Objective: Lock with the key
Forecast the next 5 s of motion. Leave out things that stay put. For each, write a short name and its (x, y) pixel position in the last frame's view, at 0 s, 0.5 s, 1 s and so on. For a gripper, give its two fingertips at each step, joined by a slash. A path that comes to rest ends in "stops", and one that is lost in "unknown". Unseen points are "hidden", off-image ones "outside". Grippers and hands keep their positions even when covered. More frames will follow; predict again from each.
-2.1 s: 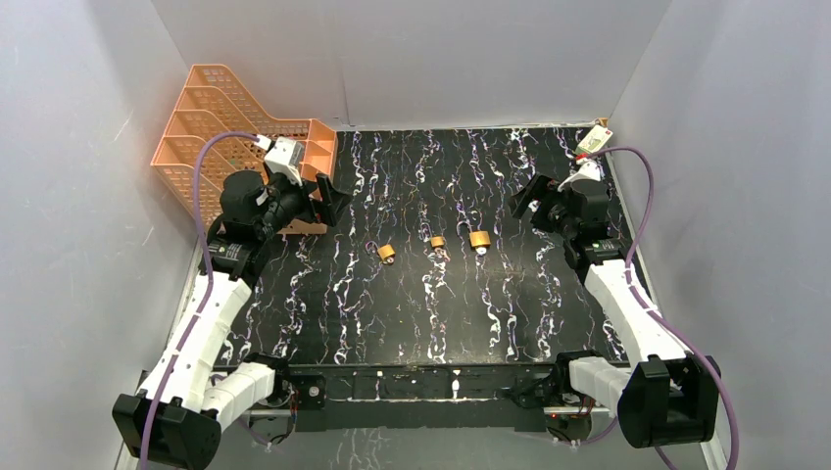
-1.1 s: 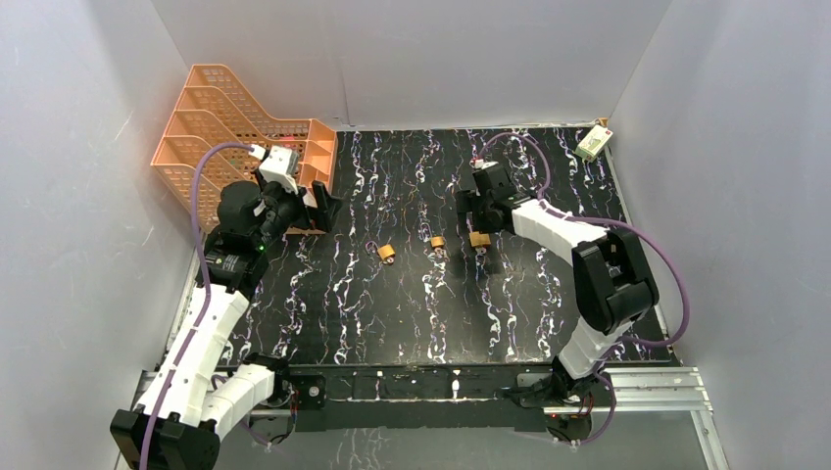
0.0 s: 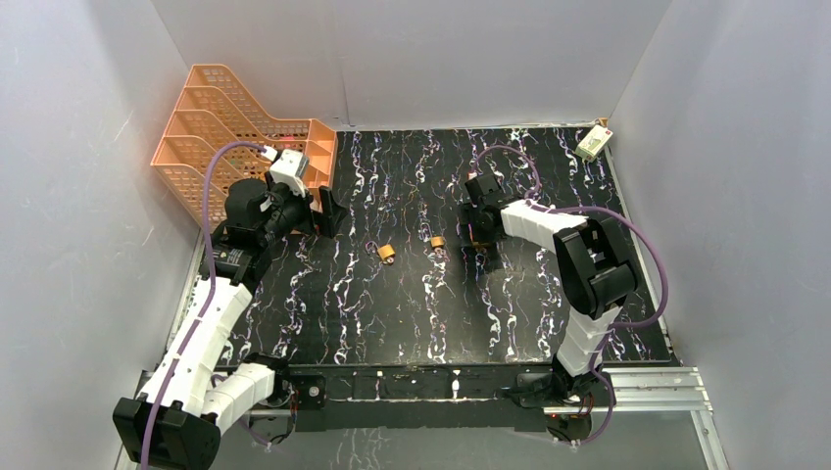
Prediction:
large brass padlock: (476, 235) (469, 237) (438, 243) (407, 245) (403, 251) (401, 253) (400, 259) (404, 231) (405, 203) stops
robot's left gripper: (313, 197)/(349, 208) (314, 197)/(349, 209) (338, 202)/(365, 220) (370, 224)/(382, 234) (375, 233)/(381, 239) (379, 242)/(386, 246) (385, 247)/(385, 248) (389, 236)/(390, 236) (388, 193)/(389, 194) stops
robot's right gripper: (469, 243)/(494, 240) (470, 241)/(487, 238) (428, 251)/(440, 245) (404, 252)/(412, 244) (403, 260)/(410, 252) (401, 262)/(408, 253) (398, 262)/(406, 252) (385, 229)/(399, 205) (413, 225)/(423, 189) (411, 233)/(413, 199) (406, 230)/(408, 200)

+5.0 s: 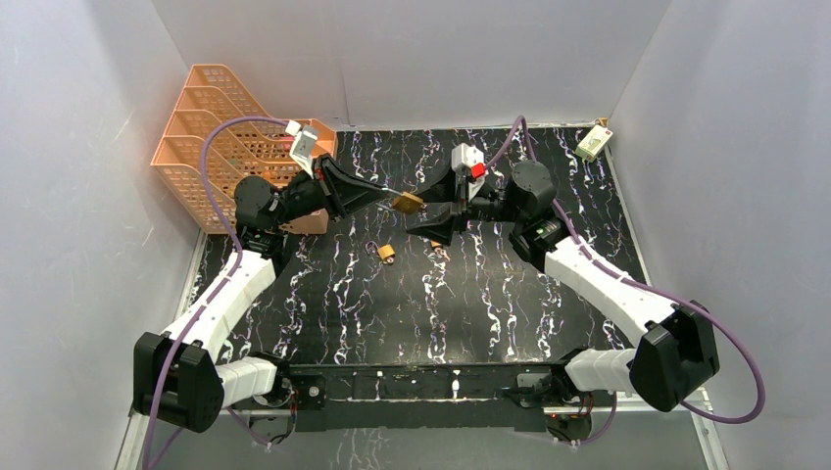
large brass padlock: (404, 201) (403, 202) (401, 200) (407, 219) (407, 218) stops
robot's left gripper: (387, 189)/(388, 191) (387, 190)/(388, 191) (387, 189)/(387, 213) (385, 208)/(380, 227) (386, 211)/(383, 222) (386, 214)/(385, 219) (386, 213)/(386, 215) stops
robot's right gripper: (405, 227)/(407, 199) (406, 205)/(407, 204) (407, 203)/(408, 200) (415, 221)/(414, 218) (413, 218)/(413, 215) (411, 216)/(411, 213) stops

